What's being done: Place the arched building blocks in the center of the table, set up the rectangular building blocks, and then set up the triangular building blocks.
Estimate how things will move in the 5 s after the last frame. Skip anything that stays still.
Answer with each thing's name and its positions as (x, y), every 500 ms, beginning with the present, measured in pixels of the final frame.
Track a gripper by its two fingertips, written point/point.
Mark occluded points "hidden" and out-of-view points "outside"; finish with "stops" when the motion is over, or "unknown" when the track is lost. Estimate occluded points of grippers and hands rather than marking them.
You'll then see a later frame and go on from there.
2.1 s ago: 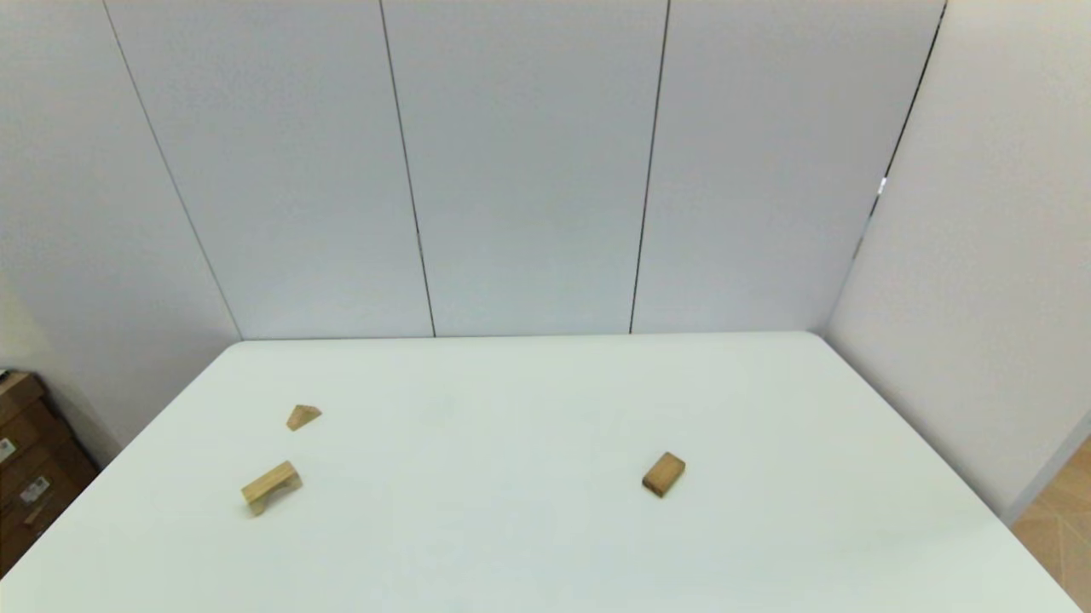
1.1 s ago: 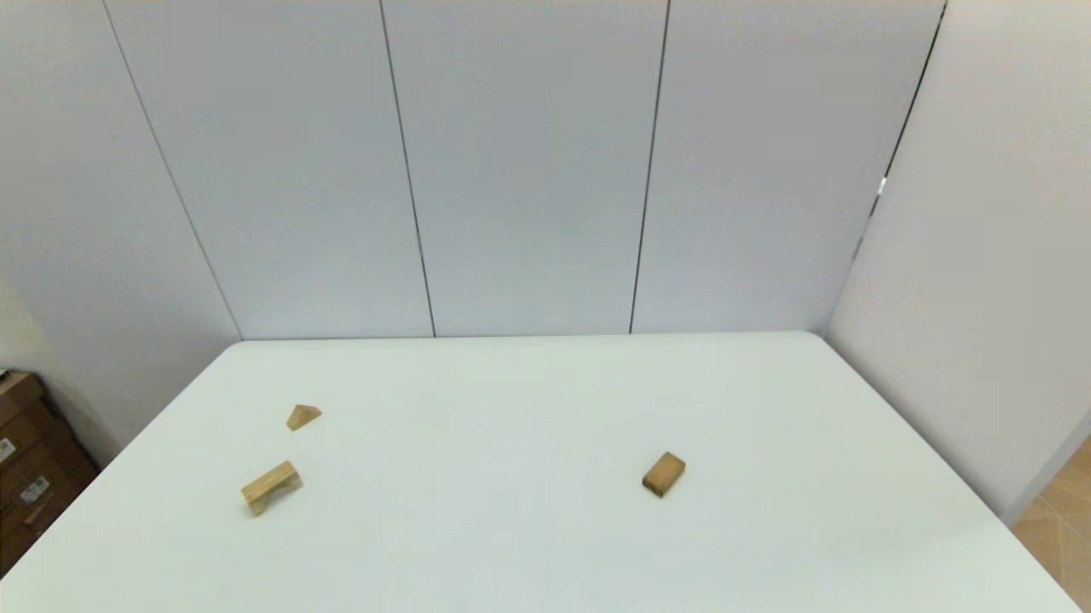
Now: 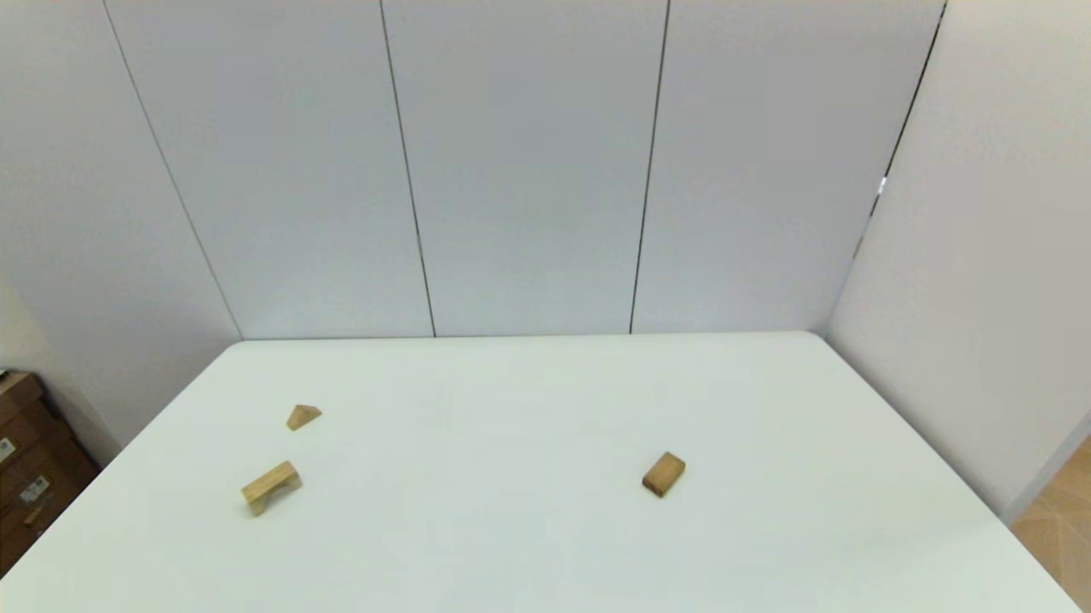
robot's left gripper: outside outside outside/(118, 572) (26, 515)/(152, 506) (94, 502)/(184, 506) (101, 502)/(174, 520) (123, 493)/(175, 529) (185, 457)/(227, 495) (236, 453)/(277, 484) (252, 462)/(291, 491) (259, 466)/(289, 488)

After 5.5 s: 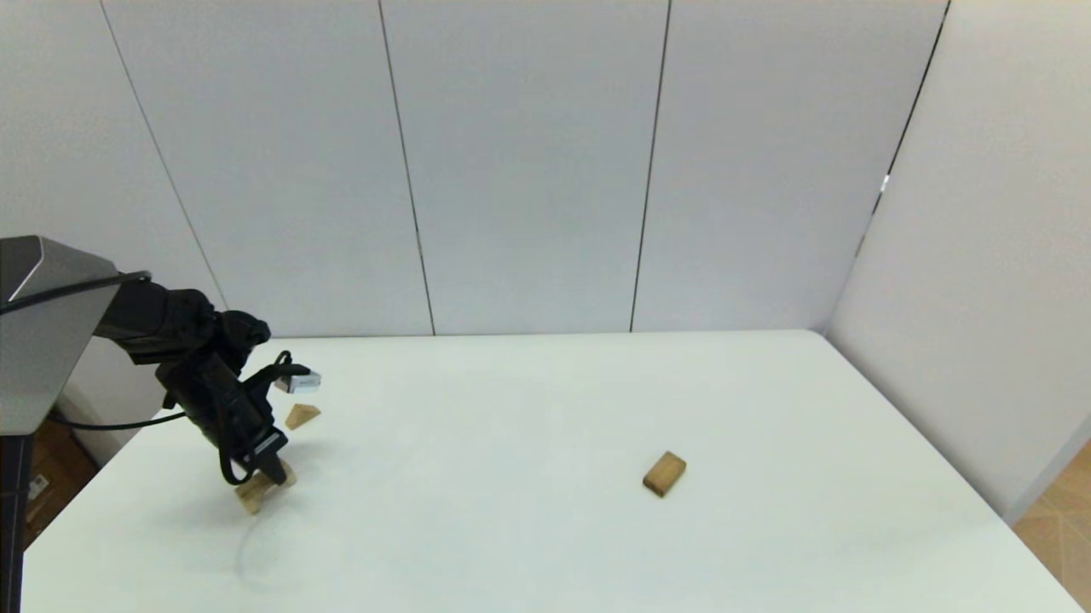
arched wooden block: (264, 487) (310, 466) (356, 444) (404, 425) (446, 440) (467, 456) (478, 465) (488, 471) (498, 480) (509, 489) (514, 493)
robot's left gripper: (273, 473)/(282, 480) (271, 454)/(281, 461) (321, 419)/(330, 429) (408, 410)/(415, 423) (460, 425)/(465, 439) (477, 443)/(480, 459) (489, 453)/(490, 470) (496, 457)/(495, 475) (513, 464)/(512, 482) (519, 476)/(519, 493) (523, 482)/(522, 500)

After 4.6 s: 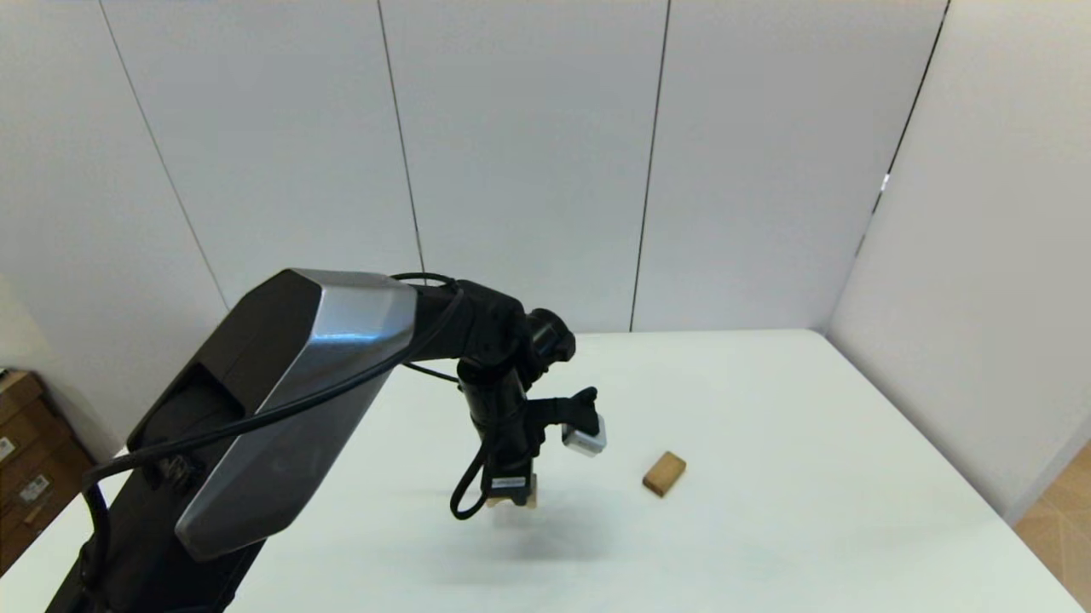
robot's left gripper: (521, 479)/(520, 497) (524, 483)/(523, 501) (531, 484)/(531, 501) (531, 486)/(530, 504) (531, 486)/(531, 503) (533, 481)/(533, 510) (533, 464)/(533, 519) (485, 401)/(493, 462) (363, 317)/(394, 374) (198, 312)/(250, 385) (7, 369)/(59, 490)

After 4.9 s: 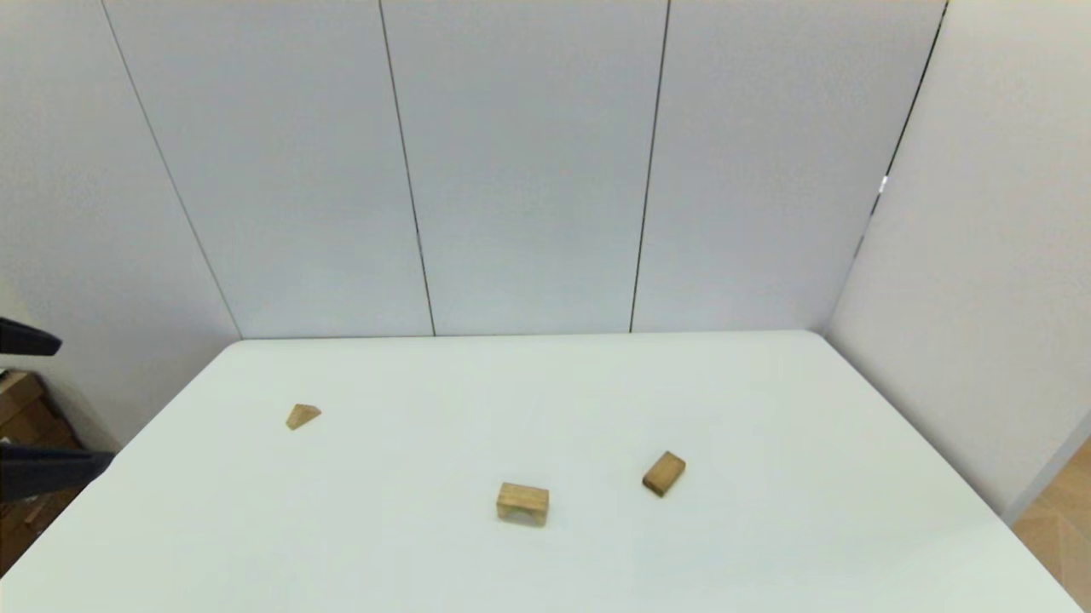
robot's left gripper: (57, 344)/(112, 447) outside outside outside outside outside outside outside outside outside outside

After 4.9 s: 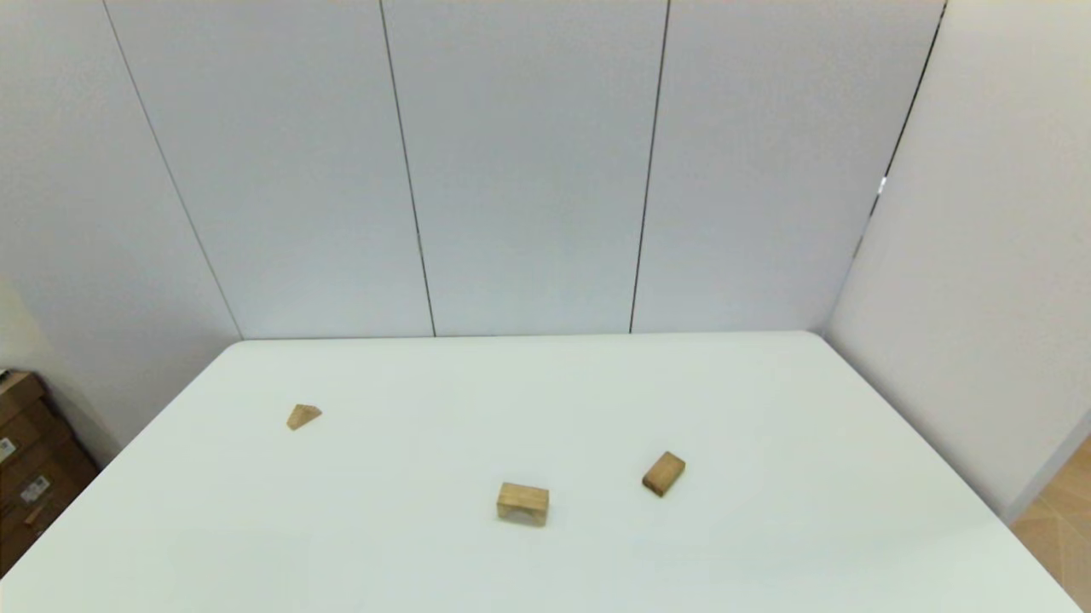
robot's right gripper: outside outside outside outside outside (1029, 590)/outside (919, 499)/(1007, 489) (855, 464)/(941, 471) (820, 449)/(921, 503) (731, 444)/(821, 505) (678, 434)/(756, 490)

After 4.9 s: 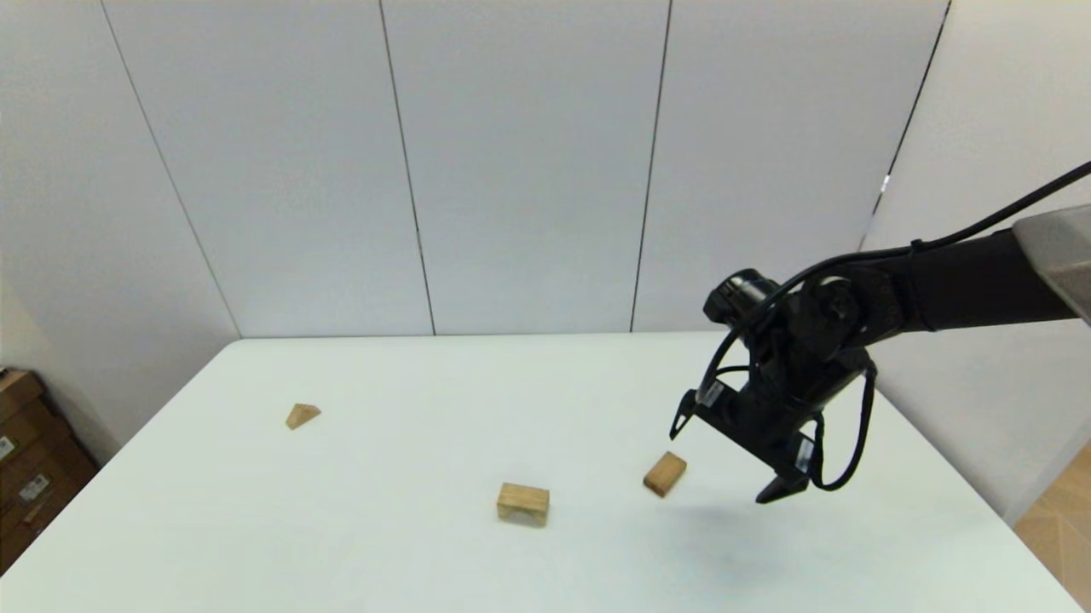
rectangular wooden block: (663, 473) (663, 473) (663, 473) (663, 473) (663, 473) (671, 475) (681, 480) (690, 441) (681, 405) (643, 430) (601, 464)
robot's right gripper: (682, 436)/(760, 492) (657, 433)/(728, 485) (647, 447)/(716, 496) (645, 454)/(712, 500) (645, 461)/(714, 504) (658, 471)/(701, 497) (671, 481)/(686, 490) (677, 443)/(694, 452) (680, 404)/(700, 404) (657, 447)/(664, 430) (611, 478)/(613, 457)

